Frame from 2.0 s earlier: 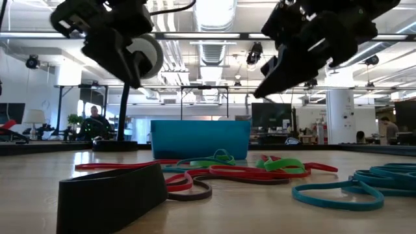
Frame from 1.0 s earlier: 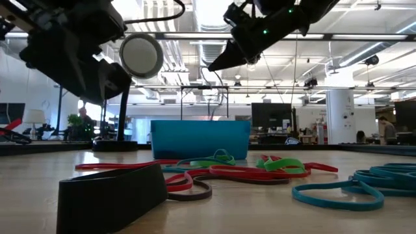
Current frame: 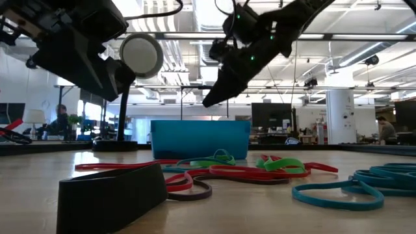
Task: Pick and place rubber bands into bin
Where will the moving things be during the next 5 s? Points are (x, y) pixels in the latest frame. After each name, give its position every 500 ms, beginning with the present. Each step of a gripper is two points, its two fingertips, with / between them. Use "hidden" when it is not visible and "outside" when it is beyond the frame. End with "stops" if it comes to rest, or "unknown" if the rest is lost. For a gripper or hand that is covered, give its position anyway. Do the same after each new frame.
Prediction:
red rubber band: (130, 165) (130, 165) (130, 165) (130, 165) (130, 165) (130, 164) (131, 163) (145, 145) (169, 131) (193, 116) hidden
robot's left gripper: (115, 99)/(103, 93) (140, 133)/(133, 132) (158, 141)/(153, 141) (167, 135)/(165, 134) (166, 157)/(164, 158) (161, 161)/(160, 162) (158, 162)/(158, 162) (170, 107)/(170, 107) (176, 51)/(176, 51) (193, 72)/(193, 72) (201, 108)/(201, 108)
robot's right gripper: (203, 104)/(204, 106) (216, 91)/(214, 95) (232, 69)/(226, 78) (251, 50)/(240, 64) (256, 56)/(245, 69) (256, 56)/(245, 69) (254, 57)/(246, 67) (258, 64)/(250, 73) (263, 93)/(258, 98) (259, 94)/(255, 100) (268, 108)/(263, 112)

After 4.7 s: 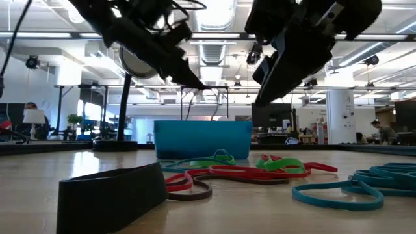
red rubber band: (300, 164) (300, 164) (300, 164) (300, 164) (300, 164) (300, 164) (300, 164) (300, 164) (299, 164) (296, 151) (269, 110)
robot's left gripper: (201, 88)/(201, 88) (202, 107)/(202, 108) (188, 94)/(188, 94) (178, 80)/(176, 77) (176, 77)/(174, 74) (174, 79)/(172, 76) (174, 79)/(172, 76) (173, 80)/(171, 77) (172, 80)/(170, 77) (171, 83)/(168, 80) (163, 96)/(160, 95)
robot's right gripper: (263, 100)/(258, 105) (264, 109)/(260, 113) (280, 127)/(274, 130) (283, 148)/(279, 148) (279, 147)/(275, 147) (283, 161)/(276, 159) (278, 157)/(272, 156) (278, 174)/(273, 171) (274, 171)/(274, 170) (262, 128)/(262, 128) (245, 62)/(245, 62)

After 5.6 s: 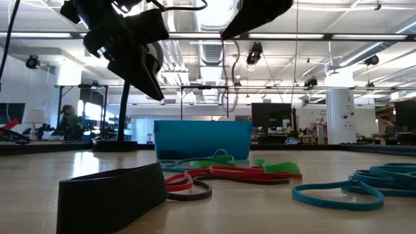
red rubber band: (229, 74) (215, 100) (203, 121) hidden hidden hidden hidden hidden hidden hidden hidden
green rubber band: (277, 166) (277, 166) (277, 166) (277, 166) (277, 166) (277, 166) (277, 166) (277, 166) (277, 163) (267, 131) (237, 101)
robot's left gripper: (161, 99)/(157, 97) (160, 99)/(156, 96) (161, 98)/(156, 96) (161, 98)/(156, 96) (160, 100)/(156, 98) (162, 104)/(158, 102) (159, 96)/(151, 93) (158, 94)/(151, 91) stops
robot's right gripper: (223, 39)/(223, 39) (211, 81)/(211, 81) (206, 107)/(206, 107) (222, 110)/(222, 111) (254, 83)/(248, 89) (264, 96)/(255, 101) (270, 144)/(263, 145) (270, 170)/(264, 169) (265, 169)/(265, 169) (258, 123)/(258, 123) (229, 79)/(229, 79)

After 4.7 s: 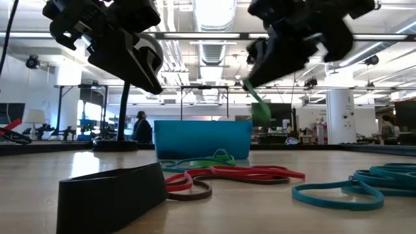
green rubber band: (258, 104) (224, 99) (213, 116) (209, 114) (211, 118) hidden hidden hidden hidden hidden hidden
robot's left gripper: (160, 93)/(152, 90) (160, 93)/(153, 90) (161, 92)/(154, 90) (161, 92)/(154, 90) (162, 91)/(155, 88) (162, 91)/(155, 88) (118, 102)/(102, 95) (74, 103)/(45, 89) (28, 179)/outside outside (22, 184)/outside
robot's right gripper: (244, 91)/(244, 91) (221, 85)/(221, 85) (206, 103)/(206, 103) (201, 98)/(203, 98) (207, 104)/(210, 105) (202, 91)/(205, 94) (221, 96)/(219, 101) (243, 84)/(233, 93) (257, 79)/(245, 90) (257, 79)/(245, 91) (254, 77)/(242, 89)

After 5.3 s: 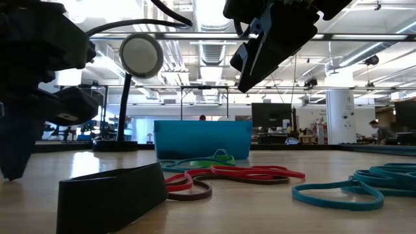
yellow rubber band: hidden (15, 173) (34, 160) (104, 110) (160, 83) (183, 101) (194, 116) hidden hidden hidden hidden
robot's left gripper: (1, 187)/outside (5, 181)/(5, 181) (83, 122)/(83, 122) (139, 43)/(139, 43) (166, 40)/(166, 40) (187, 69)/(187, 69) (199, 92)/(199, 92) (200, 98)/(201, 99) (179, 98)/(179, 99) (163, 73)/(162, 73) (155, 57)/(153, 55)
robot's right gripper: (254, 77)/(243, 89) (254, 77)/(243, 89) (254, 77)/(243, 89) (254, 77)/(243, 89) (254, 77)/(243, 89) (252, 83)/(241, 93) (250, 89)/(239, 97) (243, 93)/(235, 99) (236, 116)/(231, 118) (223, 124)/(219, 126) (214, 157)/(213, 155)

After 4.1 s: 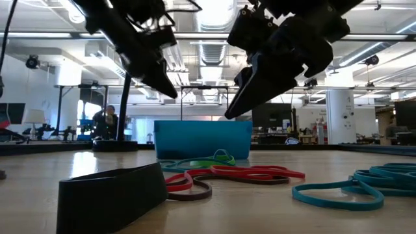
green rubber band: (213, 161) (213, 161) (213, 161) (213, 161) (213, 161) (213, 161) (213, 161) (213, 157) (220, 122) (251, 128) (276, 154)
teal rubber band: (198, 162) (198, 162) (198, 162) (198, 162) (198, 162) (198, 162) (199, 162) (202, 160) (208, 136) (229, 139) (248, 157)
robot's left gripper: (175, 94)/(174, 95) (161, 69)/(159, 68) (155, 57)/(152, 55) stops
robot's right gripper: (232, 115)/(227, 118) (223, 141)/(220, 141) (220, 160)/(218, 158) (218, 148)/(218, 148) (219, 149)/(218, 149) (224, 154)/(223, 154) (225, 155)/(224, 155) (225, 155)/(225, 155) (223, 107)/(223, 107) (267, 129)/(267, 129) (277, 143)/(277, 143)

